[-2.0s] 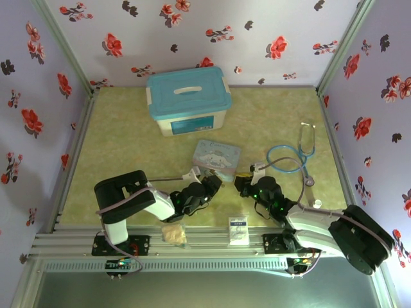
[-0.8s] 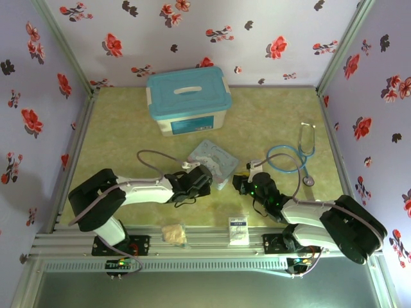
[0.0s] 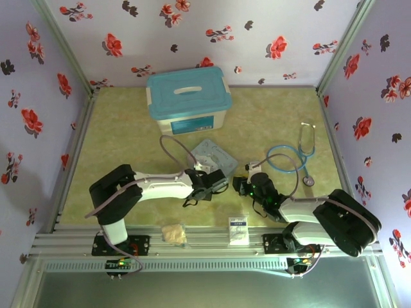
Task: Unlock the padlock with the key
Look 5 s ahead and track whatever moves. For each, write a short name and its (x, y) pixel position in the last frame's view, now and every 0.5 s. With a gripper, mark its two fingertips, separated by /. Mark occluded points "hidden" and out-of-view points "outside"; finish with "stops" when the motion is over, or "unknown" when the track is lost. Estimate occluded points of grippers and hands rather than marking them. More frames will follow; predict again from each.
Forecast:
cartoon tin box: (212, 162) (212, 162) (212, 162) (212, 162) (212, 161) (213, 154) (214, 154) (214, 154) (216, 155) (223, 155) (226, 154)
brass padlock: hidden hidden hidden (202, 187) (202, 185) (204, 181) hidden hidden (212, 182) (221, 183) (224, 180)
small key: hidden hidden hidden (200, 197) hidden (200, 190) hidden hidden hidden (219, 193) (219, 189)
robot's left gripper: (197, 189)/(201, 189) (199, 189)/(204, 191) (195, 186)/(207, 188) (175, 179)/(187, 177) (173, 181)/(184, 179) (176, 181)/(186, 179) (175, 182)/(186, 180) (174, 183)/(184, 181) (175, 175)/(186, 174) (191, 155)/(205, 155) (198, 150)/(210, 150)
robot's right gripper: (235, 176)/(241, 176) (235, 177)/(241, 176) (235, 174)/(242, 172) (212, 190)/(219, 187) (203, 189)/(213, 187) (212, 177)/(222, 176) (202, 183)/(212, 181) (202, 183)/(209, 182) (211, 183)/(213, 183) (224, 184)/(226, 185) (221, 181)/(222, 182)

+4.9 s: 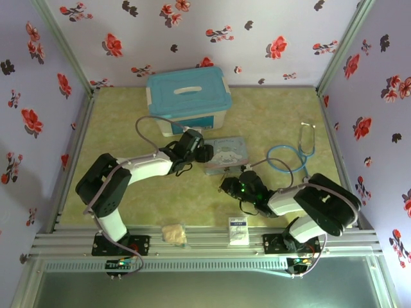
cartoon tin box: (225, 155) (226, 152) (226, 151) (227, 150) (227, 150) (227, 150) (227, 150) (228, 148) (230, 146) stops
brass padlock: (224, 181) (223, 176) (227, 174) (232, 171) (243, 168) (244, 177) (246, 185) (247, 189) stops
small key: (220, 190) (216, 184) (219, 180) (223, 176) (234, 173) (238, 183) (241, 194) (244, 198) (247, 198) stops
robot's left gripper: (197, 150)/(210, 150) (199, 149)/(209, 148) (201, 148)/(210, 148) (202, 148)/(210, 148) (202, 148)/(210, 148) (202, 148)/(210, 148) (202, 148)/(210, 148) (201, 147)/(211, 147) (206, 143)/(218, 142) (191, 136)/(206, 136) (114, 153)/(140, 150)
robot's right gripper: (223, 183)/(224, 184) (220, 178)/(221, 179) (226, 173)/(226, 175) (229, 169)/(229, 170) (240, 167)/(241, 168) (238, 170)/(239, 171) (244, 188)/(245, 189) (248, 189)/(252, 192) (254, 181)/(261, 185) (263, 162)/(282, 168) (285, 154)/(305, 160)

